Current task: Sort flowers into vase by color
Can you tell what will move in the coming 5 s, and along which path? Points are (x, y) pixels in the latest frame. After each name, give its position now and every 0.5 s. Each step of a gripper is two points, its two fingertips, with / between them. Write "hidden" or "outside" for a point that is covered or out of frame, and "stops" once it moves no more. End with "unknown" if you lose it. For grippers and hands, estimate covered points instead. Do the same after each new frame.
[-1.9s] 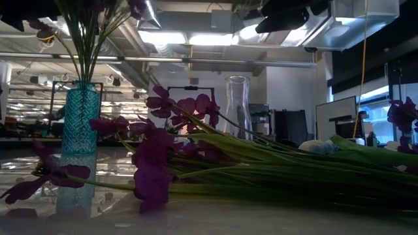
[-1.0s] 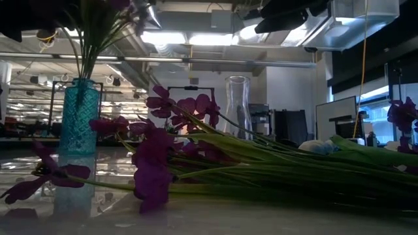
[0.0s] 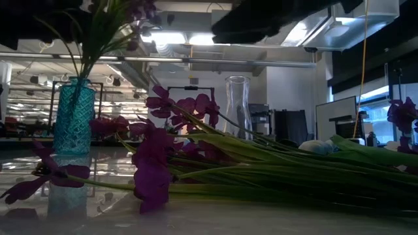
blue textured glass vase: (74, 117) (83, 117) (94, 118) stops
small-blossomed purple flower bunch: (97, 38) (106, 39) (111, 40) stops
robot's left gripper: (113, 24)/(112, 24) (115, 27)/(114, 26) (116, 30)/(116, 29) (119, 42)/(116, 38) (118, 38)/(114, 30) (114, 25)/(111, 17) (116, 6)/outside outside outside (130, 7)/outside (128, 20)/(126, 14)
robot's right gripper: (209, 30)/(211, 40) (202, 31)/(206, 41) (203, 35)/(206, 44) (205, 44)/(208, 52) (207, 48)/(210, 55) (207, 48)/(210, 55) (208, 50)/(211, 57) (210, 53)/(212, 60) (210, 56)/(213, 62) (212, 60)/(215, 66) (212, 60)/(215, 66)

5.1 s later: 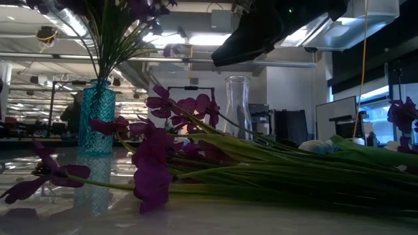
blue textured glass vase: (97, 118) (93, 117) (89, 117) (89, 117) (86, 116) (85, 116) (86, 116) (89, 116) (99, 117) stops
small-blossomed purple flower bunch: (112, 42) (109, 40) (105, 39) (104, 39) (103, 38) (103, 37) (105, 37) (108, 37) (116, 38) stops
robot's left gripper: (127, 22)/(127, 20) (122, 35)/(122, 35) (117, 34)/(116, 33) (106, 43)/(103, 36) (99, 36)/(95, 29) (99, 33)/(96, 27) (96, 44)/(89, 32) (105, 65)/(100, 57) (105, 59)/(105, 58) (106, 62)/(106, 61) (109, 64)/(105, 59)
robot's right gripper: (212, 60)/(215, 66) (217, 69)/(220, 72) (219, 72)/(221, 74) (219, 71)/(222, 74) (219, 71)/(222, 74) (219, 71)/(222, 74) (219, 70)/(221, 75) (219, 70)/(221, 75) (218, 70)/(221, 73) (212, 60)/(213, 68) (223, 74)/(223, 79)

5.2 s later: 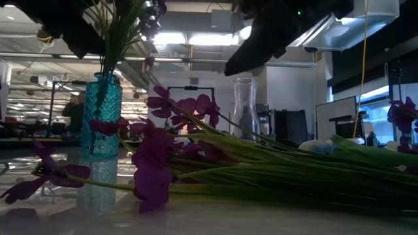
blue textured glass vase: (101, 116) (101, 116) (101, 116) (101, 116) (101, 116) (101, 116) (101, 116) (103, 115) (108, 115) (118, 127) (124, 138)
small-blossomed purple flower bunch: (119, 38) (119, 38) (119, 38) (119, 38) (119, 38) (119, 38) (119, 38) (121, 39) (128, 45) (156, 92) (176, 128)
robot's left gripper: (109, 53)/(104, 46) (110, 30)/(104, 19) outside outside outside (29, 21)/(6, 0) (117, 68)/(115, 61) (123, 66)/(123, 60) (127, 65)/(129, 59) (127, 64)/(129, 59) (141, 79)/(146, 73)
robot's right gripper: (226, 66)/(225, 73) (216, 37)/(215, 52) outside/(206, 10) outside outside outside/(279, 17) outside/(250, 35) outside/(242, 40) (267, 61)/(256, 87) (314, 121)/(291, 136) (304, 105)/(286, 126)

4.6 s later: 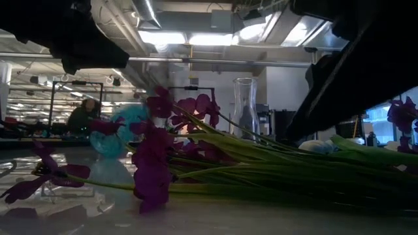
blue textured glass vase: (120, 130) (125, 140) (125, 140) (131, 140) (137, 140) (133, 140) (127, 140) (127, 140) (127, 140) (142, 130) (149, 93)
small-blossomed purple flower bunch: (163, 103) (180, 134) (180, 134) (180, 134) (180, 133) (179, 134) (177, 134) (179, 134) (179, 134) (185, 118) (189, 59)
robot's left gripper: (127, 64)/(129, 58) (144, 85)/(149, 79) (124, 114)/(136, 111) (115, 124)/(131, 121) (131, 142)/(148, 140) (133, 142)/(150, 138) (132, 142)/(150, 137) (132, 143)/(158, 138) (134, 153)/(160, 151) (153, 140)/(171, 138) (165, 80)/(184, 77)
robot's right gripper: (315, 122)/(291, 138) (310, 105)/(290, 125) (343, 143)/(309, 138) (381, 156)/(322, 143) (417, 165)/(338, 147) outside/(341, 146) outside/(340, 146) outside/(340, 147) outside/(339, 148) (385, 140)/(334, 120) (330, 59)/(303, 52)

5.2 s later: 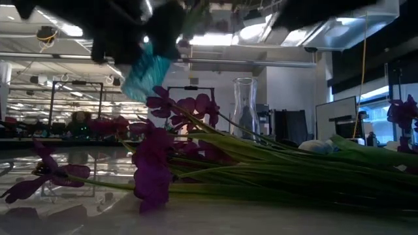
blue textured glass vase: (148, 73) (164, 45) (181, 18) (192, 4) (195, 12) (193, 9) (192, 6) (190, 3) (191, 2) (189, 4) (168, 26)
robot's left gripper: (160, 62)/(179, 57) outside outside outside outside outside outside outside outside outside (173, 18)/(177, 3)
robot's right gripper: (281, 27)/(267, 25) outside outside outside outside/(188, 17) outside/(186, 12) outside outside outside outside outside/(189, 8)

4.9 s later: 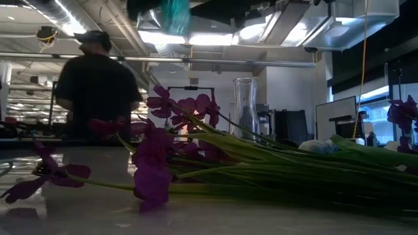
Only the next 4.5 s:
blue textured glass vase: (175, 12) (143, 77) (123, 102) (116, 110) (122, 119) (129, 124) (130, 124) (133, 123) (140, 121) (144, 121)
small-blossomed purple flower bunch: hidden (156, 15) (130, 40) (118, 55) (129, 63) (138, 65) (139, 63) (142, 62) (148, 59) (151, 57)
robot's left gripper: outside (146, 73)/(153, 65) (123, 91)/(134, 85) (113, 106)/(127, 101) (119, 114)/(134, 111) (126, 116)/(144, 114) (127, 115)/(147, 113) (137, 121)/(156, 117) (143, 123)/(162, 117) (139, 116)/(158, 109)
robot's right gripper: outside/(189, 10) outside outside/(193, 10) outside/(193, 8) outside/(193, 6) outside/(193, 5) outside/(195, 10) outside/(195, 13) (183, 7)/(197, 21) (189, 25)/(201, 36)

